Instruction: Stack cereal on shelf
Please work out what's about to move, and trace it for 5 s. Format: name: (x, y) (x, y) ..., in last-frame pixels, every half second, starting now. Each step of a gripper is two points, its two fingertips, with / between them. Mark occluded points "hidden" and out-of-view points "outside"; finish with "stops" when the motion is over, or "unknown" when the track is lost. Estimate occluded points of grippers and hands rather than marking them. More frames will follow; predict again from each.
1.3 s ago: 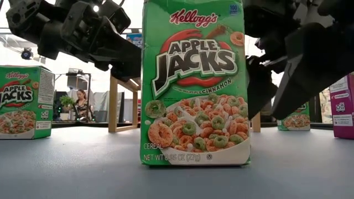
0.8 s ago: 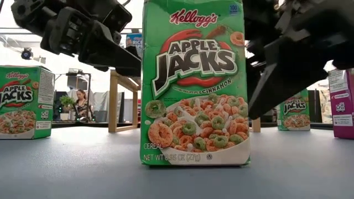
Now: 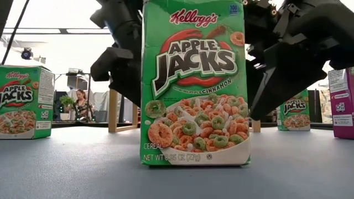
robot's left gripper: (178, 106)/(157, 113) (178, 110)/(154, 118) (177, 112)/(153, 121) (176, 110)/(154, 119) (166, 98)/(147, 103) (152, 84)/(139, 82) (150, 75)/(137, 68) (150, 76)/(138, 68) (151, 75)/(142, 62) (161, 91)/(154, 77) (166, 92)/(159, 75)
robot's right gripper: (249, 107)/(231, 110) (261, 103)/(240, 107) (244, 86)/(230, 90) (229, 96)/(219, 96) (225, 101)/(216, 101) (230, 114)/(219, 111) (218, 104)/(209, 102) (224, 114)/(214, 112) (237, 124)/(225, 120) (234, 122)/(223, 118) (235, 121)/(223, 118)

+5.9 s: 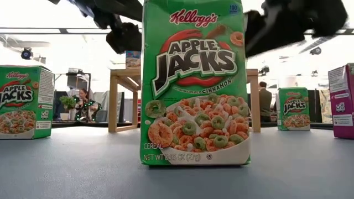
robot's left gripper: (154, 49)/(149, 24) (146, 29)/outside (143, 27)/outside (143, 31)/(135, 1) (143, 31)/(134, 3) (142, 33)/(133, 5) (142, 35)/(133, 8) (141, 34)/(131, 8) (141, 32)/(129, 3) (140, 32)/(128, 4) (139, 35)/(127, 7)
robot's right gripper: (237, 51)/(226, 51) (226, 15)/(210, 23) (209, 45)/(190, 50) (204, 42)/(185, 49) outside/(192, 5) outside/(192, 13) outside/(187, 15) (223, 8)/(188, 31) (212, 50)/(176, 62) (211, 47)/(177, 58) (214, 63)/(180, 71)

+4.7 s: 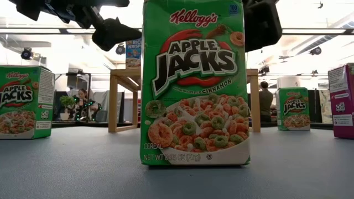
robot's left gripper: (140, 34)/(127, 6) (139, 35)/(127, 8) (139, 35)/(127, 8) (139, 36)/(127, 8) (137, 42)/(124, 15) (137, 41)/(124, 17) (137, 42)/(123, 19) stops
robot's right gripper: (209, 49)/(176, 59) (214, 63)/(180, 72) (207, 66)/(187, 71) (194, 57)/(182, 62) (182, 15)/(179, 20) (182, 16)/(185, 19) (181, 26)/(183, 29) (181, 31)/(182, 33) (184, 33)/(185, 36) (192, 27)/(193, 30) (187, 38)/(188, 41)

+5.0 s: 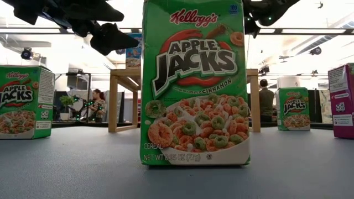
robot's left gripper: (136, 43)/(122, 21) (136, 44)/(122, 21) (136, 44)/(122, 21) (136, 44)/(122, 21) (136, 43)/(122, 21) (139, 37)/(125, 14) (140, 35)/(125, 12) (139, 35)/(125, 10) (141, 48)/(127, 26) (144, 51)/(129, 28) (143, 51)/(129, 29)
robot's right gripper: (187, 38)/(188, 41) (186, 38)/(187, 40) (186, 38)/(187, 41) (190, 28)/(191, 32) (218, 9)/(216, 16) (249, 10)/(245, 18) (313, 27)/(304, 36) (347, 27)/(331, 37) outside/(348, 53) outside/(351, 72) outside

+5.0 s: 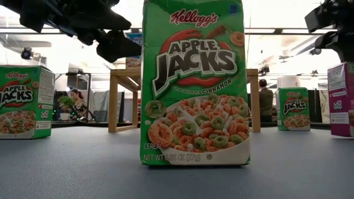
purple cereal box: (345, 99) (299, 51) (271, 22) hidden hidden hidden hidden hidden hidden hidden hidden
robot's left gripper: (143, 51)/(129, 29) (143, 52)/(129, 30) (135, 50)/(120, 29) (129, 56)/(112, 37) (128, 58)/(110, 40) stops
robot's right gripper: outside (325, 17)/(316, 25) outside/(242, 4) (203, 13)/(202, 16) (196, 31)/(195, 33) (194, 30)/(193, 32) (188, 30)/(188, 32) (187, 29)/(187, 32) (187, 29)/(187, 32) (187, 30)/(187, 33) (187, 35)/(188, 37)

